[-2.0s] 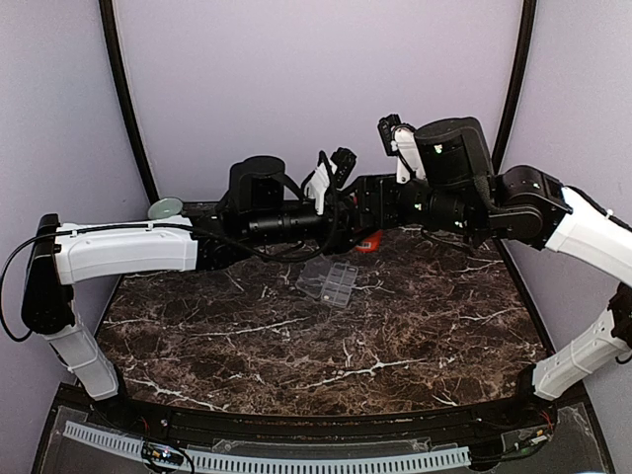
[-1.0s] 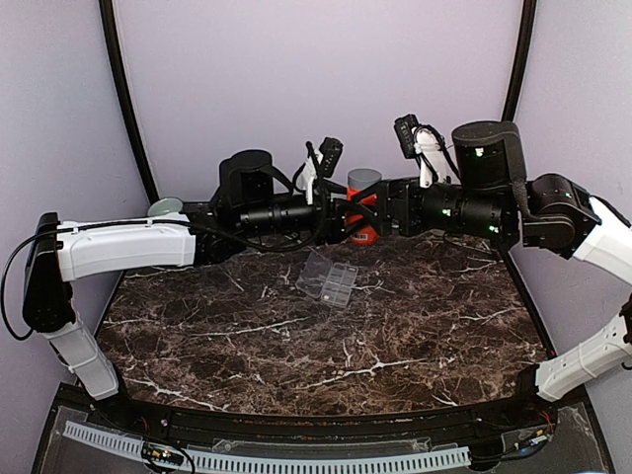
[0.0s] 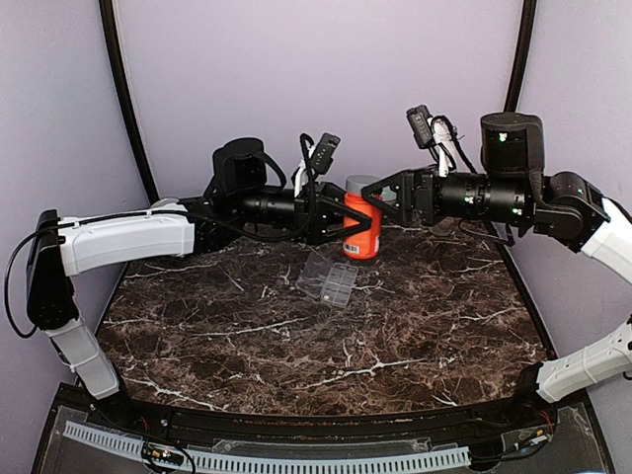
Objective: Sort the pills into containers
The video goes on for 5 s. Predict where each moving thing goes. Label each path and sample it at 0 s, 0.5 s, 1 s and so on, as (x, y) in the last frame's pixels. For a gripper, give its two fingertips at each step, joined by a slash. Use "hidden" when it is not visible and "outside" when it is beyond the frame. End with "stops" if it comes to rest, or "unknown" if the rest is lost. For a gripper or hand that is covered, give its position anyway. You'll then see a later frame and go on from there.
orange pill bottle with grey cap: (362, 217) (366, 224) (366, 230) (365, 234) (366, 232) (367, 224) (367, 209) (367, 201) (368, 198) (372, 208) (376, 219)
robot's left gripper: (370, 212)/(369, 224) (375, 220)/(371, 231) (375, 225)/(370, 235) (374, 230)/(370, 241) (375, 228)/(370, 238) (374, 218)/(374, 228) (371, 204)/(382, 216) (366, 193)/(382, 208) (370, 185)/(386, 201) (372, 192)/(388, 208) (377, 210)/(391, 227)
robot's right gripper: (364, 192)/(391, 184) (356, 195)/(381, 186) (350, 199)/(372, 191) (351, 196)/(369, 190) (353, 196)/(368, 191) (352, 188)/(368, 184) (351, 178)/(374, 176) (350, 172)/(377, 172) (346, 172)/(389, 173) (348, 181)/(390, 181) (356, 203)/(398, 202)

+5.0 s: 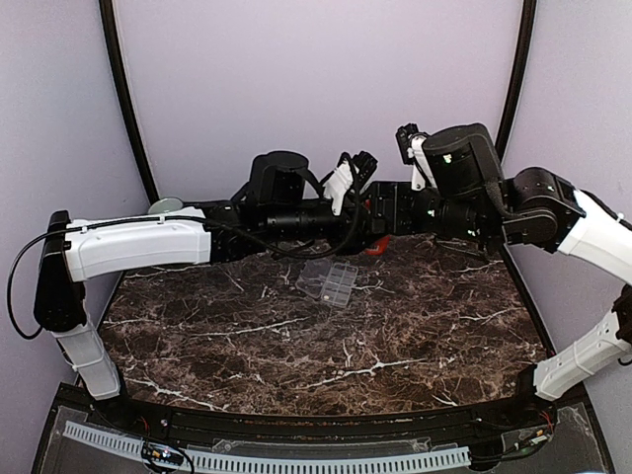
orange pill bottle with grey cap: (376, 219) (379, 218) (370, 212) (327, 200) (277, 215) (256, 232) (253, 251) (251, 263) (251, 269) (253, 271) (255, 275)
robot's left gripper: (377, 210)/(391, 227) (379, 207)/(394, 224) (368, 200)/(384, 216) (316, 188)/(335, 200) (266, 206)/(286, 212) (252, 231)/(271, 234) (246, 249)/(265, 251) (245, 262)/(263, 263) (245, 265)/(263, 267) (248, 268)/(266, 271) (250, 272)/(268, 274)
robot's right gripper: (356, 203)/(398, 202) (361, 204)/(407, 204) (369, 209)/(415, 207) (379, 216)/(423, 214) (383, 224)/(426, 221) (376, 223)/(417, 221) (362, 224)/(401, 223) (358, 228)/(395, 227) (356, 229)/(393, 228) (356, 242)/(393, 241) (358, 248)/(394, 246)

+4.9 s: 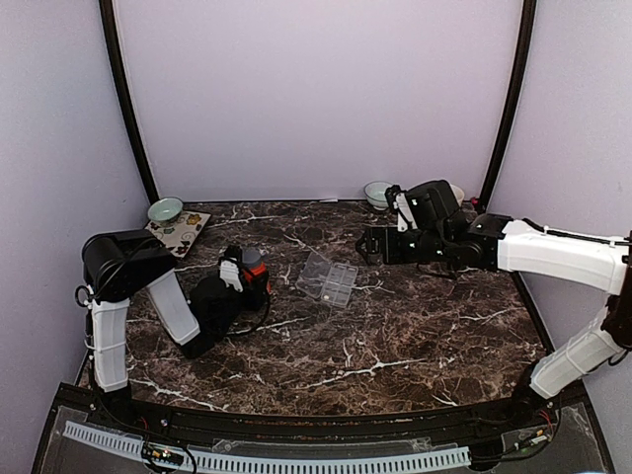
clear plastic pill organizer: (327, 279) (327, 279) (327, 279) (327, 279) (327, 279) (327, 279) (327, 279) (327, 279) (328, 280) (334, 284) (348, 291)
robot's left gripper: (250, 271)/(268, 273) (244, 276)/(273, 280) (241, 279)/(273, 283) (240, 274)/(274, 279) (251, 268)/(284, 272) (249, 264)/(282, 267) (249, 262)/(281, 265) (250, 262)/(282, 266) (251, 261)/(282, 264) (271, 264)/(303, 269) (305, 276)/(335, 280)
robot's right gripper: (357, 246)/(394, 244) (358, 249)/(394, 247) (359, 251)/(395, 249) (354, 252)/(390, 250) (327, 242)/(361, 241) (340, 268)/(363, 267) (348, 278)/(364, 278) (349, 282)/(363, 282) (352, 283)/(362, 283) (356, 287)/(364, 286) (373, 296)/(381, 296)

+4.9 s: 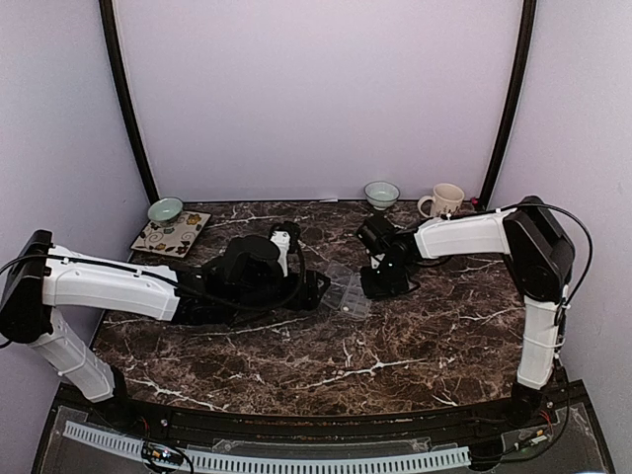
clear plastic pill organizer: (347, 290) (353, 294) (359, 298) stops
robot's left gripper: (298, 276)/(329, 281) (312, 284)/(339, 281) (327, 294)/(353, 288) (325, 301)/(352, 296) (329, 303)/(353, 298) (340, 300)/(353, 297) (344, 296)/(357, 292) (346, 292)/(360, 289) (347, 289)/(360, 286) (351, 289)/(363, 285) (357, 294)/(368, 291)
robot's right gripper: (370, 295)/(378, 294) (382, 299)/(390, 298) (383, 300)/(391, 298) (382, 300)/(390, 299) (381, 300)/(390, 298) (380, 297)/(388, 295) (377, 296)/(386, 294) stops

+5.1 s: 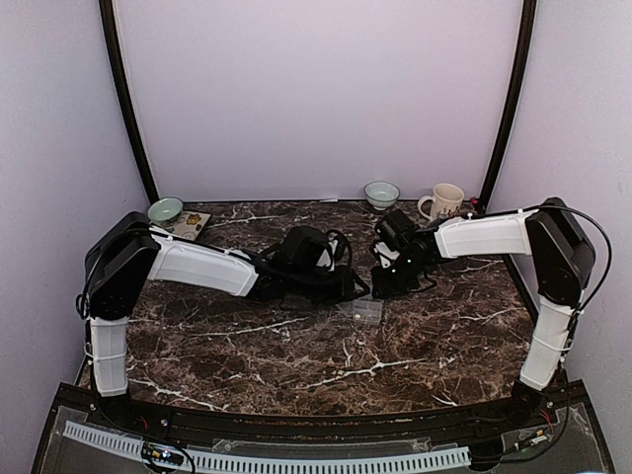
robot's left gripper: (356, 294)/(368, 291) (339, 267)/(346, 265) (327, 299)/(328, 299) (328, 304)/(328, 304) (341, 287)/(341, 287) (351, 287)/(352, 287) (356, 286)/(357, 286) (359, 285)/(360, 285) (361, 290)/(362, 290) (366, 291)/(367, 291) (370, 295)/(370, 295)
robot's right gripper: (374, 296)/(383, 294) (374, 295)/(382, 294) (374, 295)/(382, 294) (373, 297)/(381, 296) (372, 296)/(380, 295) (370, 296)/(380, 295) (368, 296)/(382, 294) (370, 295)/(385, 293) (375, 289)/(390, 289) (383, 285)/(398, 285) (383, 282)/(399, 283)

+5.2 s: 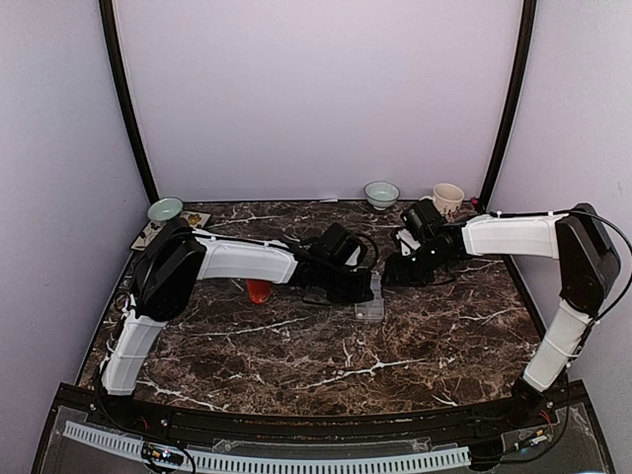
robot's left gripper: (371, 298)/(371, 298) (371, 300)/(371, 299) (370, 300)/(371, 300) (371, 301)/(371, 301) (371, 301)/(371, 301) (371, 301)/(372, 301) (371, 301)/(372, 301) (364, 298)/(365, 298) (340, 294)/(350, 294) (342, 297)/(357, 296) (348, 301)/(362, 300)
robot's right gripper: (383, 282)/(399, 283) (381, 287)/(397, 288) (381, 290)/(397, 291) (386, 290)/(402, 291) (378, 289)/(393, 291) (375, 296)/(389, 299) (373, 295)/(383, 299) stops

